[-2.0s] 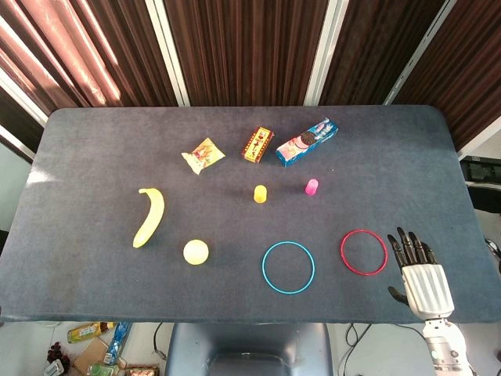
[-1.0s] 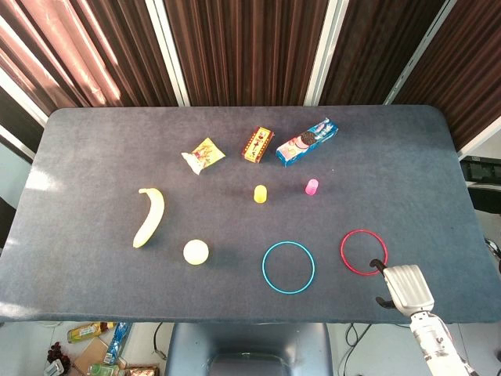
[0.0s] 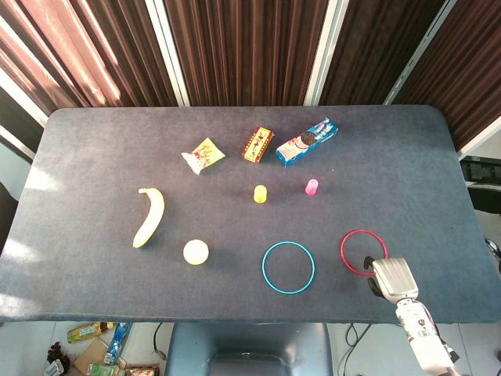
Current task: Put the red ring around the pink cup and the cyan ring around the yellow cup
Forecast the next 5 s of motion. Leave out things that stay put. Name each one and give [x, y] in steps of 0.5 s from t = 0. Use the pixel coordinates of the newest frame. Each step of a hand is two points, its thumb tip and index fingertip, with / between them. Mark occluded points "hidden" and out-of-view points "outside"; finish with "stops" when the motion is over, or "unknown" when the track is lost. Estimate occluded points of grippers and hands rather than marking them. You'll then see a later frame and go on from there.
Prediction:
red ring: [364, 252] [364, 252] [364, 252] [364, 253] [370, 254] [360, 241] [315, 201] [310, 190] stops
five-fingered robot hand: [369, 279]/[366, 269] [369, 277]/[367, 271] [369, 276]/[368, 271] [371, 277]/[369, 272] [373, 278]/[370, 273] [360, 266]/[359, 261] [316, 224]/[315, 219] [310, 213]/[309, 208] [312, 210]/[311, 205] [311, 213]/[308, 206] [312, 250]/[307, 241]

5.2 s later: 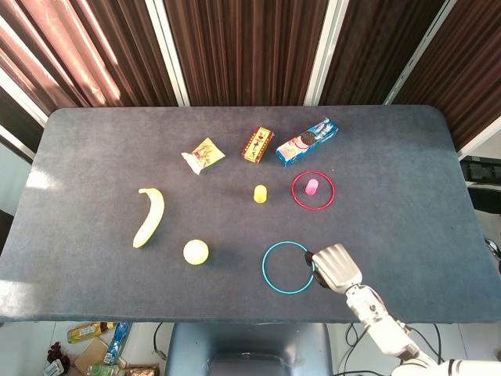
cyan ring: [288, 267] [288, 267] [288, 267] [288, 267] [287, 270] [285, 261] [282, 226] [274, 200] [265, 197] [267, 201] [267, 201]
five-fingered robot hand: [315, 273]/[308, 264] [312, 291]/[306, 283] [301, 295]/[296, 287] [297, 295]/[293, 288] [298, 295]/[294, 290] [297, 287]/[294, 281] [291, 253]/[289, 248] [281, 227]/[279, 222] [271, 222]/[269, 218] [274, 222]/[272, 217] [274, 229]/[271, 223]

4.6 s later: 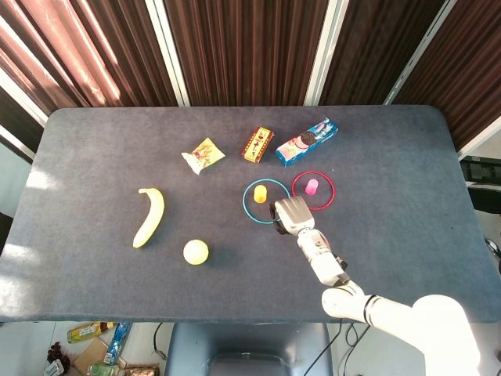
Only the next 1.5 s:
five-fingered robot hand: [275, 222]/[273, 217] [274, 231]/[270, 224] [365, 267]/[358, 224] [396, 287]/[395, 235]

